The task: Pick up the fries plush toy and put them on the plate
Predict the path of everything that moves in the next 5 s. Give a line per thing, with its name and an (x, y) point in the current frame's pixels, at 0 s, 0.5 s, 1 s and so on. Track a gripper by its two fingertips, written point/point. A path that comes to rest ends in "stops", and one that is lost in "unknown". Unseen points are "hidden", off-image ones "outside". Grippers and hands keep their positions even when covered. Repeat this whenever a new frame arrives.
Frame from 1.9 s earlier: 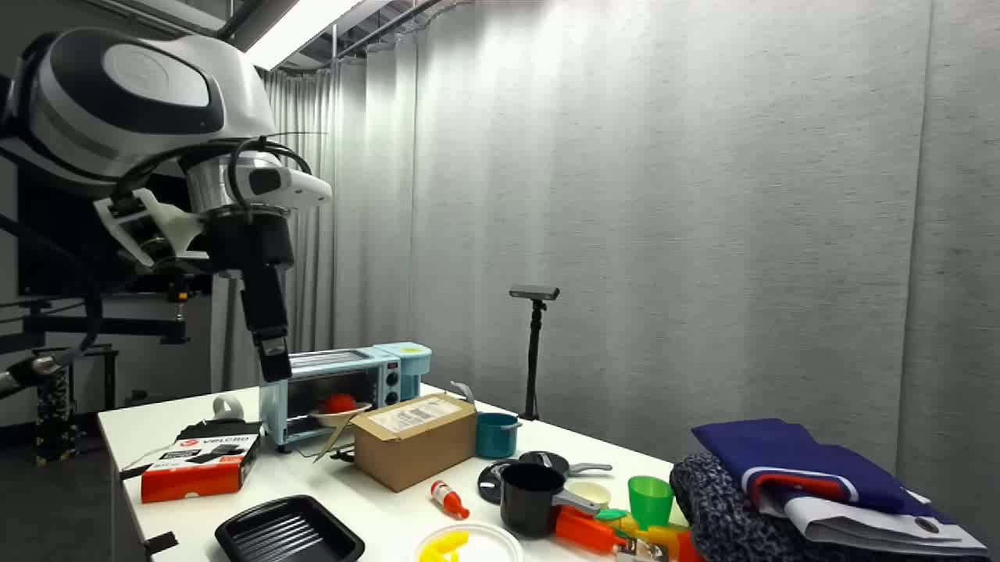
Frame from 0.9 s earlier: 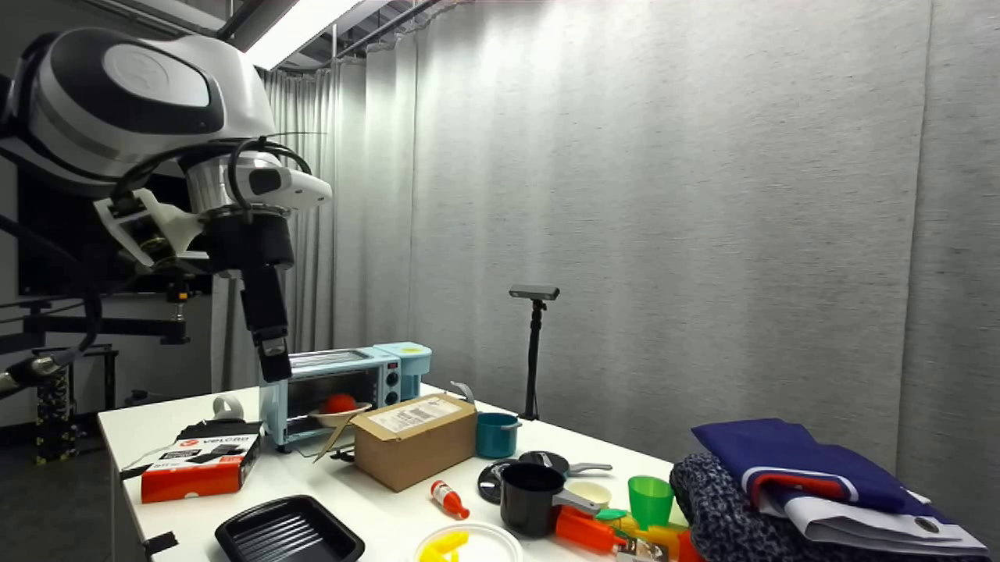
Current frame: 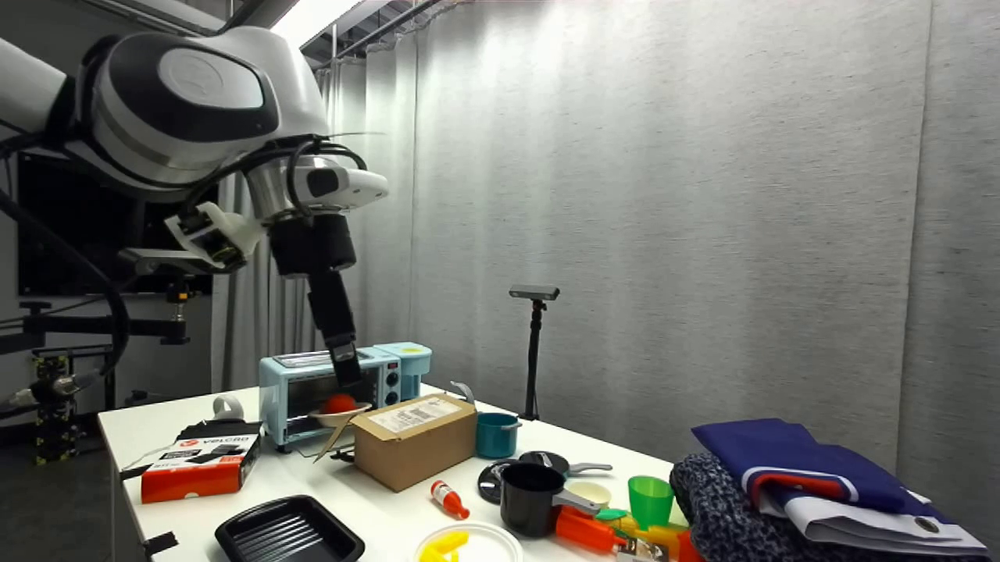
gripper: (355, 381)/(350, 372) (421, 400)/(421, 381) (423, 400)/(425, 380) (463, 419)/(483, 388) (486, 483)/(519, 448) (490, 501)/(525, 466) (489, 514)/(525, 478) outside/(551, 549) outside outside outside

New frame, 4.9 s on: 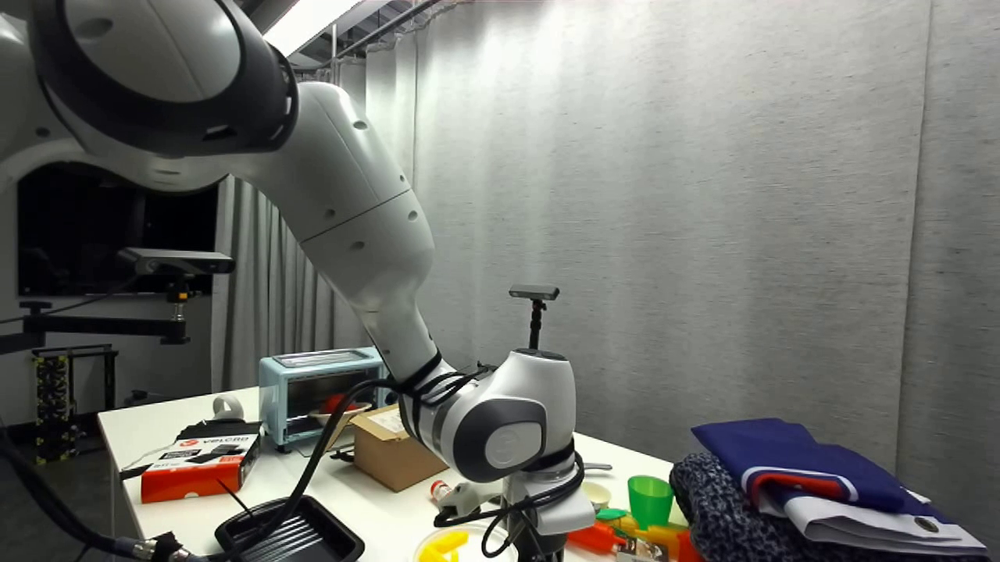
gripper: outside outside outside outside outside outside outside outside outside outside/(493, 560) outside/(523, 546)

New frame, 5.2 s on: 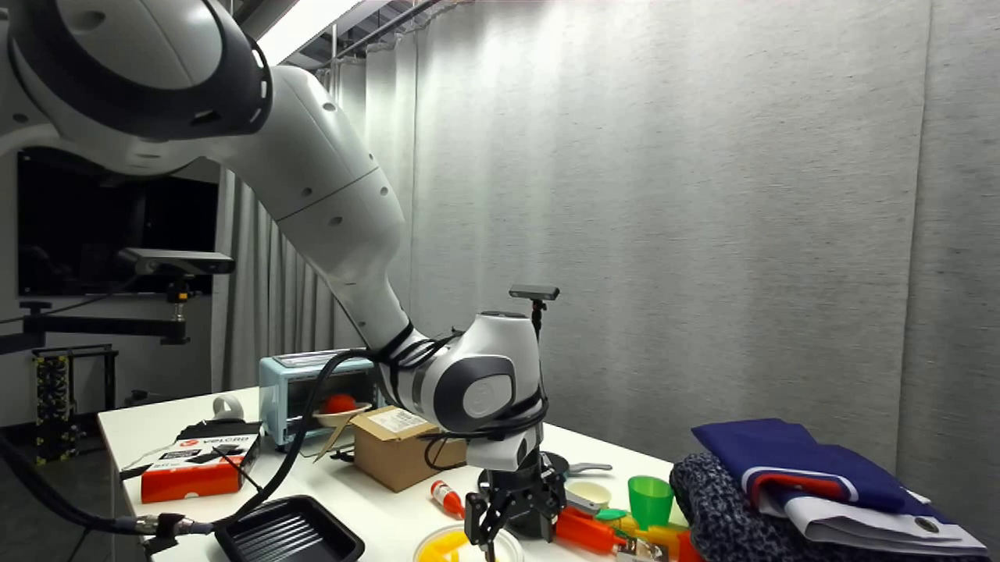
white plate: (469, 551) (469, 551) (469, 551) (469, 551) (469, 551) (469, 551) (469, 551) (467, 550) (434, 540) (430, 549) (426, 554)
yellow plush fry: (492, 559) (492, 559) (492, 559) (492, 559) (492, 559) (492, 559) (492, 559) (491, 559) (467, 554) stops
yellow plush fry: hidden hidden hidden hidden hidden hidden hidden (516, 550) (481, 551) (473, 541) (462, 541)
gripper: outside/(544, 540) outside/(596, 556) outside outside outside outside outside (513, 555)/(519, 552) (479, 555)/(483, 552) (474, 544)/(478, 541) (453, 549)/(458, 545)

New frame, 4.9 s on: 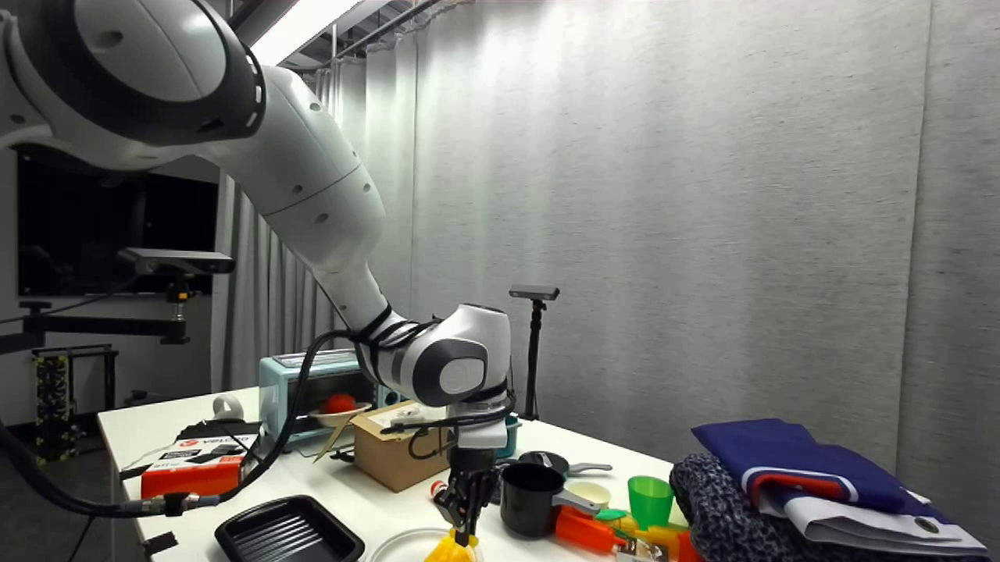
gripper: (463, 543)/(467, 539) outside/(449, 558) outside/(475, 548) outside/(553, 556) outside outside outside outside outside outside outside

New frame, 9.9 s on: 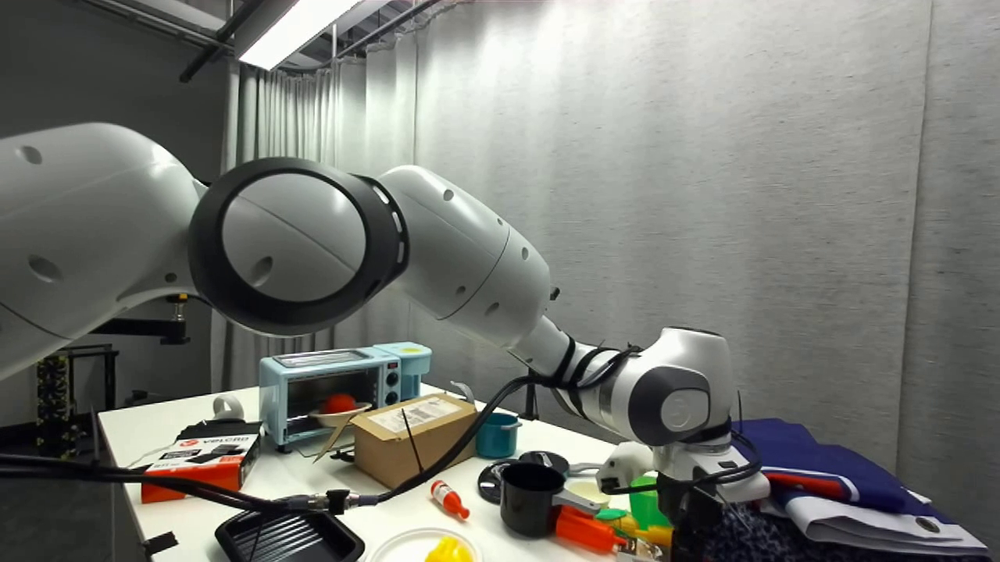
gripper: outside outside outside outside outside outside outside outside/(595, 560) outside outside outside

